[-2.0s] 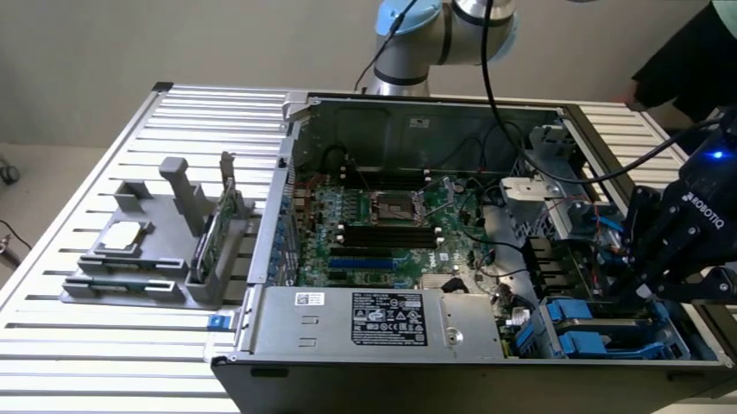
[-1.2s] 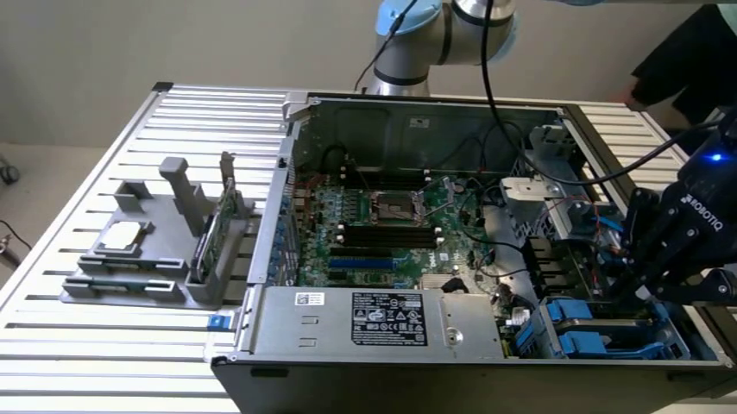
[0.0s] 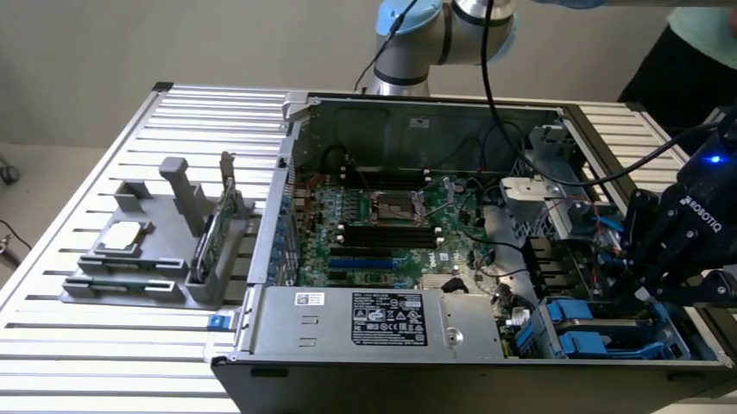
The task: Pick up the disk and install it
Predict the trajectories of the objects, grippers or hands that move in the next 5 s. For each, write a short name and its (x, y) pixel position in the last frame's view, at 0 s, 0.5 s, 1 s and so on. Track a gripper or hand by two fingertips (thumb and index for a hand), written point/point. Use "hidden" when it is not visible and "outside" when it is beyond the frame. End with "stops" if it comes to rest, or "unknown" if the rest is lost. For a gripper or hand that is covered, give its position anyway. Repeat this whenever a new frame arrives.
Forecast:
person's hand: outside outside (583, 74)/(575, 78) (595, 76)/(587, 81) (603, 78)/(595, 84) (588, 75)/(580, 80) (577, 69)/(569, 74) (595, 65)/(586, 70) (613, 59)/(604, 65) (619, 43)/(608, 54) (620, 29)/(606, 45)
gripper: (616, 310)/(613, 304) (616, 310)/(613, 303) (623, 309)/(616, 296) (634, 300)/(626, 287) (645, 290)/(636, 276) (629, 288)/(621, 274) (607, 288)/(600, 274) (601, 287)/(594, 273) stops

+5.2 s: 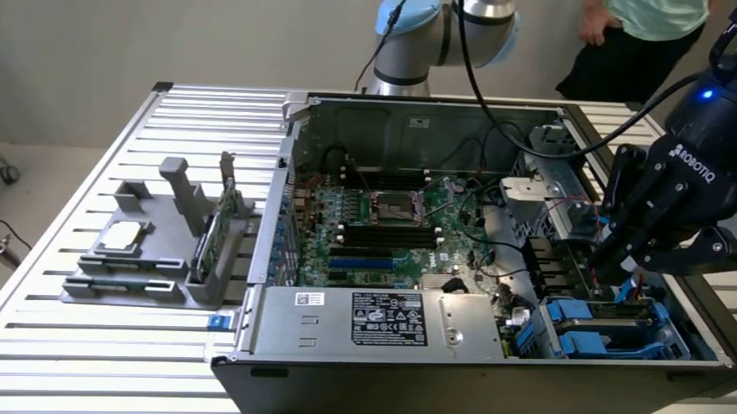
person's hand: (618, 26)/(602, 44) (608, 36)/(594, 47) (596, 40)/(584, 50) (582, 43)/(573, 53) (569, 57)/(561, 64) (557, 71)/(549, 76) (552, 74)/(544, 78) (545, 74)/(538, 78) (539, 72)/(532, 77) stops
gripper: (601, 287)/(594, 273) (597, 277)/(590, 264) (608, 276)/(600, 263) (609, 278)/(602, 266) (611, 280)/(604, 267) (610, 281)/(605, 271) (607, 281)/(604, 276) (606, 284)/(603, 279) (607, 290)/(605, 285) (608, 297)/(605, 292) (606, 298)/(603, 292)

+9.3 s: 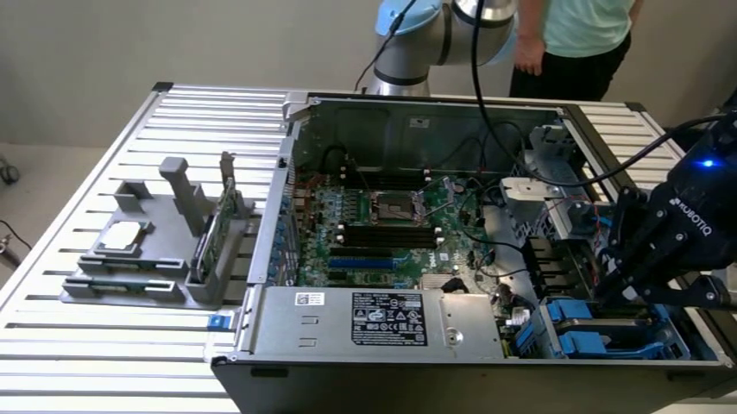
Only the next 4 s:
gripper: (603, 307)/(600, 301) (602, 307)/(600, 302) (603, 309)/(599, 300) (607, 308)/(600, 295) (599, 304)/(592, 291) (589, 300)/(583, 287) stops

